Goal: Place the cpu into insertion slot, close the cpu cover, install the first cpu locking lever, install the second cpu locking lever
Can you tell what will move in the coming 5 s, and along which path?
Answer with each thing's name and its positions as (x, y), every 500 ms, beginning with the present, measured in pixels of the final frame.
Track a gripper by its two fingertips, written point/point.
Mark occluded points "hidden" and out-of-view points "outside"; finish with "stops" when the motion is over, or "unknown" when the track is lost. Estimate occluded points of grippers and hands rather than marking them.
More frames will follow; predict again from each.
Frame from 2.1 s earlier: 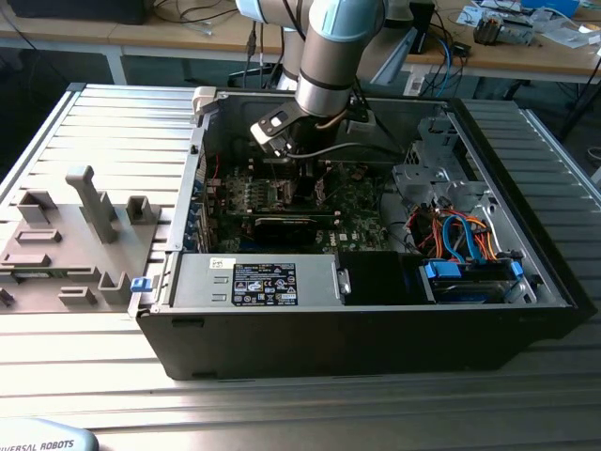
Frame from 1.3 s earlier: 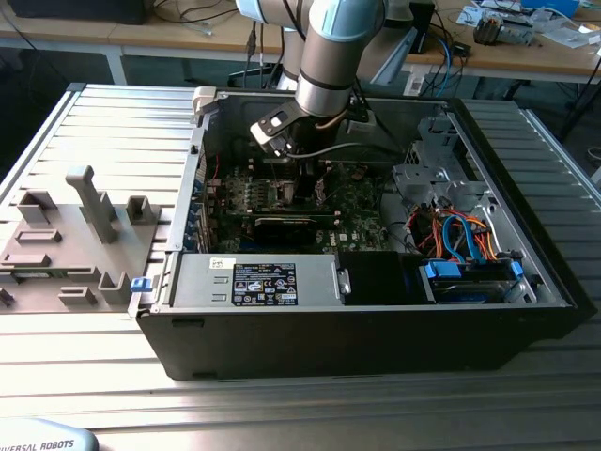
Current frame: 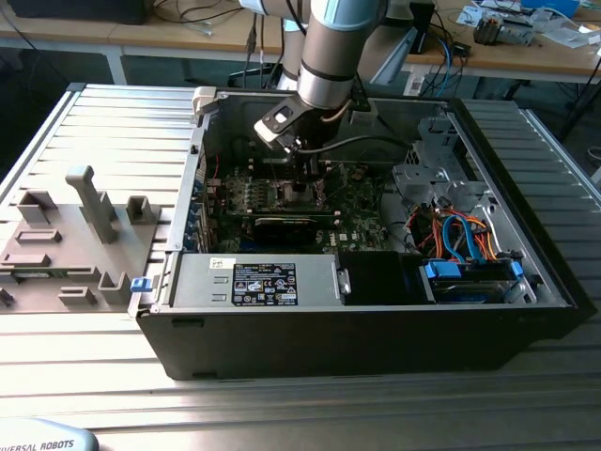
gripper: (299, 191)/(298, 188) (300, 191)/(300, 191) (303, 193)/(303, 193) (304, 193)/(304, 193) (304, 189)/(304, 189) (305, 181)/(305, 180) (307, 169)/(307, 168) (308, 161)/(308, 160) (312, 161)/(312, 161) stops

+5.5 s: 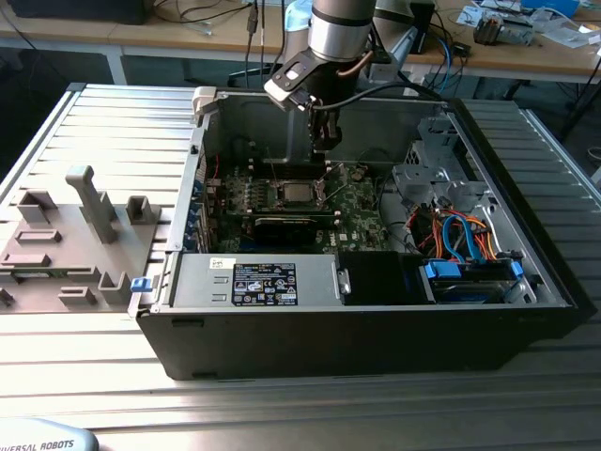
gripper: (316, 161)/(316, 161) (318, 162)/(318, 162) (323, 162)/(323, 162) (330, 163)/(330, 163) (338, 164)/(338, 164) (345, 167)/(345, 166) (355, 167)/(355, 167) (356, 172)/(355, 172) (345, 172)/(344, 172) (331, 172)/(331, 172) (324, 173)/(324, 172)

